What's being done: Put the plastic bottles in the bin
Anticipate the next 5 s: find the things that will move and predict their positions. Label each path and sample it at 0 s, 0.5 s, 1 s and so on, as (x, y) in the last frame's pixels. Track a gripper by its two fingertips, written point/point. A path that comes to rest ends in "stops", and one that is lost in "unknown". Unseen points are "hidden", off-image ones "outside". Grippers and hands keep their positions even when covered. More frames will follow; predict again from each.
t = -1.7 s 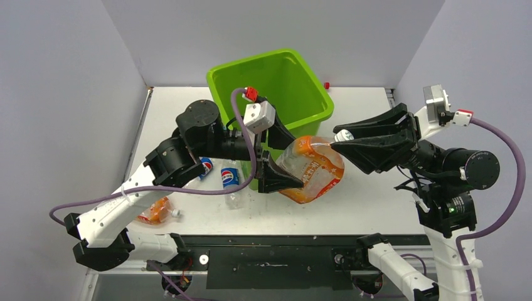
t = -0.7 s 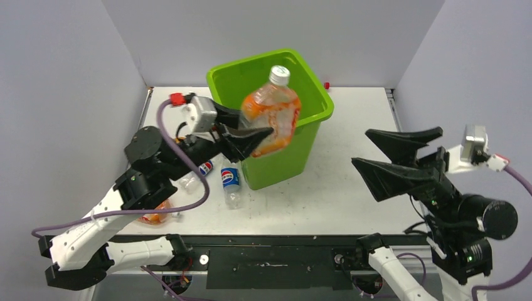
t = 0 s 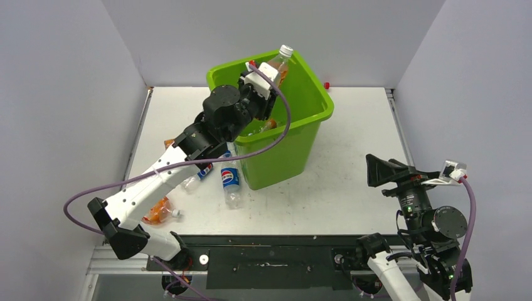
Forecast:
green plastic bin: (270, 117) (270, 117) (270, 117) (270, 117) (268, 116) (274, 115) (303, 117) (320, 118) (334, 119) stops
large orange-label bottle: (276, 72) (267, 106) (262, 125) (262, 125) (261, 123) (270, 121) (304, 124) (319, 125) (331, 126) stops
robot's left gripper: (264, 84)/(275, 91) (224, 67)/(257, 82) (189, 109)/(220, 116) (183, 128)/(213, 134) (184, 132)/(213, 137) (184, 132)/(214, 138) (186, 132)/(215, 138) (187, 132)/(216, 138) (187, 133)/(216, 138) (189, 133)/(218, 138) (194, 134)/(222, 139)
robot's right gripper: (369, 152)/(389, 156) (357, 134)/(377, 140) (327, 91)/(347, 99) (299, 92)/(325, 96) (313, 97)/(325, 98) (318, 100)/(324, 100) (351, 109)/(357, 109) (378, 124)/(384, 125) (377, 116)/(397, 124) (372, 107)/(399, 118) (326, 132)/(341, 125)

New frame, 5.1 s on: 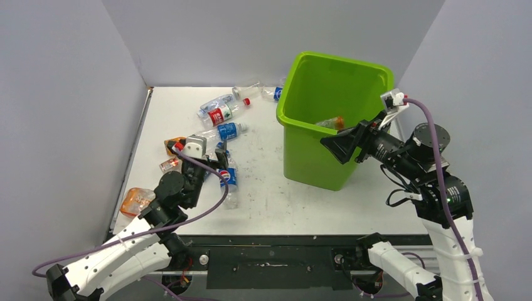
Pepsi bottle with blue cap: (229, 178) (229, 178) (229, 178) (230, 178) (230, 178) (229, 178) (226, 153) (228, 150) (219, 160) (220, 160) (229, 154)
robot's left gripper: (196, 135)/(224, 140) (190, 137)/(219, 139) (190, 138)/(218, 137) (208, 166)/(231, 160) (213, 179)/(235, 173) (217, 189)/(236, 184) (225, 169)/(233, 168) (226, 151)/(233, 159) (222, 160)/(229, 170) (222, 161)/(229, 170) (214, 153)/(234, 176)
robot's right gripper: (322, 137)/(336, 131) (310, 142)/(323, 132) (285, 169)/(298, 158) (291, 192)/(307, 183) (290, 198)/(306, 189) (281, 207)/(296, 195) (269, 204)/(279, 185) (246, 162)/(257, 137) (223, 151)/(242, 129) (214, 145)/(232, 128) (221, 139)/(227, 133)

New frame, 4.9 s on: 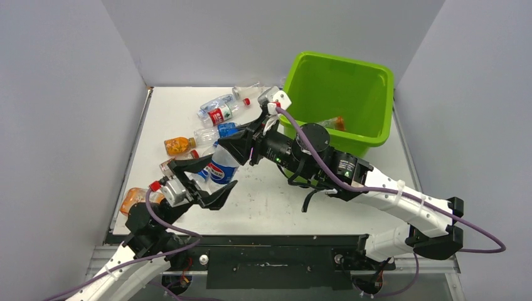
Pepsi bottle with blue cap: (224, 160) (281, 113) (336, 90) (326, 91) hidden hidden hidden hidden hidden hidden hidden
Pepsi bottle with blue cap: (202, 169) (202, 169) (205, 169) (205, 169) (205, 169) (205, 170) (204, 169) (203, 152) (203, 134) (210, 136) (219, 143)
robot's left gripper: (217, 155)/(235, 177) (188, 145)/(213, 157) (175, 146)/(202, 148) (173, 149)/(200, 147) (175, 148)/(203, 145) (195, 160)/(219, 163) (193, 171)/(215, 174) (204, 173)/(216, 175) (201, 148)/(209, 149) (213, 146)/(220, 150) (220, 150)/(227, 156)
robot's right gripper: (220, 138)/(226, 133) (309, 76)/(318, 74) (352, 65)/(362, 69) (329, 45)/(360, 56) (296, 93)/(318, 80) (282, 152)/(295, 134) (292, 163)/(301, 141) (289, 162)/(296, 140) (273, 152)/(282, 130) (193, 155)/(216, 122) (218, 148)/(250, 128)

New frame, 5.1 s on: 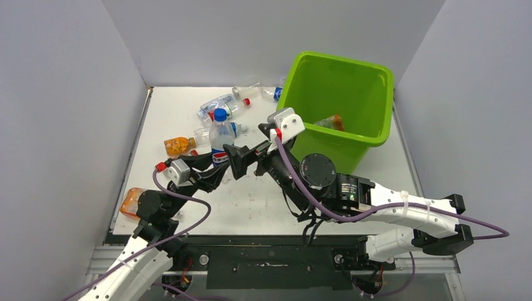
Pepsi bottle with blue cap: (221, 146) (227, 152) (230, 155) (257, 134) (301, 100) (332, 80) (347, 98) (332, 126) (332, 126) hidden hidden
robot's left gripper: (222, 152)/(229, 158) (227, 157)/(233, 164) (229, 160)/(235, 167) (220, 151)/(239, 172) (201, 143)/(224, 151) (193, 143)/(217, 144) (192, 145)/(217, 146) (187, 146)/(212, 145) (181, 151)/(206, 146) (191, 154)/(211, 141) (208, 141)/(218, 121)
robot's right gripper: (224, 145)/(256, 126) (220, 121)/(249, 110) (217, 125)/(232, 119) (223, 126)/(232, 122) (347, 48)/(358, 49) (354, 30)/(365, 34) (374, 54)/(382, 59) (319, 40)/(346, 47) (283, 113)/(298, 102) (288, 139)/(298, 123) (289, 144)/(299, 126)

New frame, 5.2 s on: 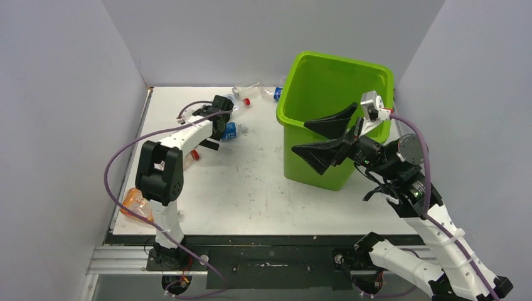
clear blue-label water bottle: (221, 133) (222, 131) (223, 130) (222, 140) (201, 118) (189, 116) (188, 136) (194, 136) (200, 134) (265, 93) (382, 43)
robot's left gripper: (214, 143)/(220, 123) (216, 140)/(221, 124) (217, 140)/(223, 125) (221, 143)/(224, 135) (205, 100)/(210, 96) (201, 120)/(206, 130) (201, 133)/(203, 144) (210, 134)/(210, 143) (210, 130)/(210, 151) (179, 117)/(195, 129) (182, 131)/(206, 128)
robot's right gripper: (293, 145)/(303, 123) (295, 148)/(306, 126) (295, 146)/(305, 125) (297, 143)/(308, 123) (295, 140)/(305, 121) (224, 183)/(238, 157) (216, 178)/(236, 153) (209, 179)/(220, 165) (211, 177)/(216, 170) (268, 132)/(276, 127) (349, 83)/(359, 85)

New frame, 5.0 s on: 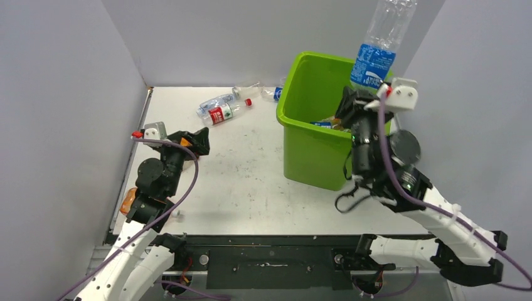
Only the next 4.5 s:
clear blue-label water bottle: (382, 43) (382, 49) (379, 51) (342, 90) (319, 111) (314, 108) stops
large orange-label bottle: (149, 207) (149, 207) (149, 207) (149, 207) (149, 207) (149, 207) (149, 207) (147, 202) (150, 193) (169, 185)
robot's left gripper: (182, 130)/(205, 127) (180, 132)/(203, 128) (182, 132)/(205, 129) (183, 132)/(207, 129) (182, 137)/(205, 130) (169, 161)/(188, 145) (142, 207)/(151, 183) (142, 217)/(149, 194) (142, 206)/(148, 183) (170, 197)/(182, 176)
robot's right gripper: (347, 87)/(357, 88) (361, 81)/(368, 85) (351, 82)/(362, 87) (324, 74)/(350, 80) (290, 125)/(305, 112) (292, 149)/(302, 133) (282, 156)/(291, 139) (270, 169)/(279, 150) (266, 171)/(277, 152) (261, 176)/(273, 157)

